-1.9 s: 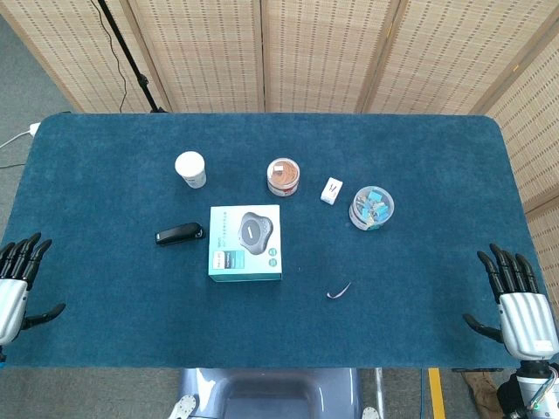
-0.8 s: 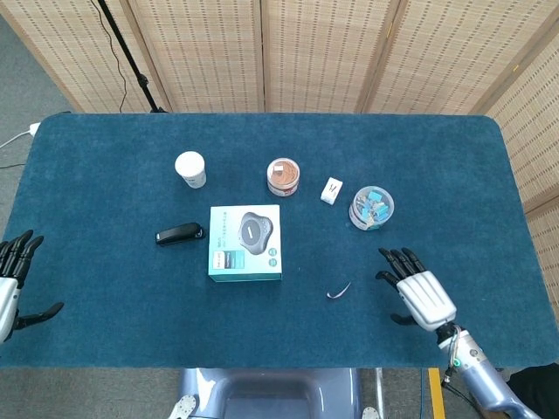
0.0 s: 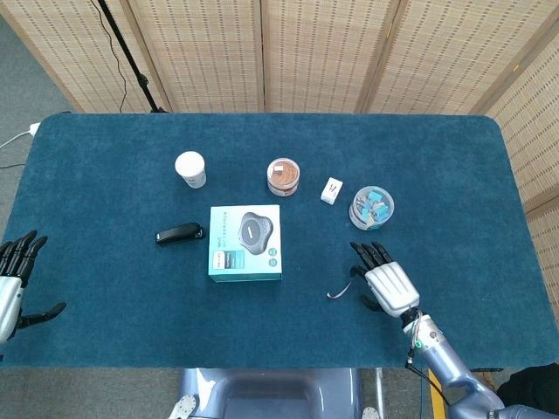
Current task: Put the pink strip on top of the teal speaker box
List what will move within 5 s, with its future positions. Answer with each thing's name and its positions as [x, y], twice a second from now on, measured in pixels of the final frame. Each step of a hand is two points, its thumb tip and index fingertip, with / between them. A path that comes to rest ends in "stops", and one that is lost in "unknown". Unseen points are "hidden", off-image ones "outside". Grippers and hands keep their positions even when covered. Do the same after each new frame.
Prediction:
pink strip: [339, 293] [339, 293] [339, 293] [339, 293] [340, 294] [341, 289] [348, 275] [333, 249] [289, 234] [264, 242] [253, 241]
right robot hand: [362, 297]/[352, 276] [351, 294]/[342, 278] [348, 290]/[343, 279] [347, 287]/[343, 281] [347, 286]/[345, 281] [350, 285]/[346, 280] [356, 272]/[354, 267] [344, 249]/[341, 243] [299, 232]/[296, 227] [272, 241]/[269, 236] [260, 242]/[256, 237]

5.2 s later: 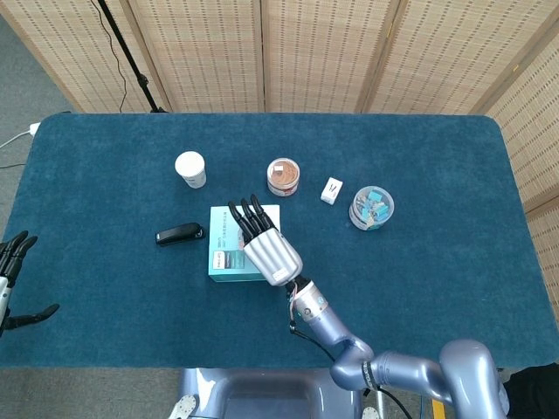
left robot hand: [59, 306]/[37, 237] [59, 306]/[37, 237] [56, 306]/[34, 237] [56, 306]/[35, 237] [67, 306]/[52, 237] [87, 299]/[80, 232] [135, 302]/[147, 235] [184, 288]/[190, 227] [220, 283]/[219, 240] [241, 281]/[238, 240] [246, 281]/[243, 242]
right robot hand: [257, 241]/[253, 236] [254, 242]/[251, 237] [253, 246]/[240, 244] [267, 259]/[252, 235] [337, 232]/[320, 183] [431, 258]/[442, 203] [474, 289]/[507, 232] stops

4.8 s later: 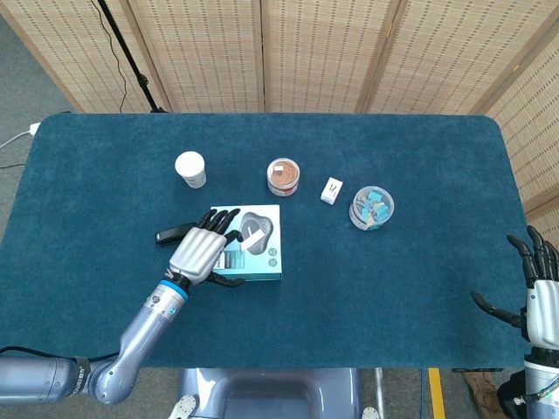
left robot hand: [245, 280]/[241, 241] [249, 284]/[248, 244] [246, 284]/[243, 244] [243, 283]/[239, 244] [240, 285]/[238, 246] [240, 288]/[238, 249] [237, 289]/[236, 250] [236, 288]/[234, 250] [235, 288]/[234, 248] [238, 292]/[238, 253] [235, 289]/[234, 251]
right robot hand: [472, 293]/[507, 236] [475, 291]/[510, 235] [477, 291]/[513, 235] stops

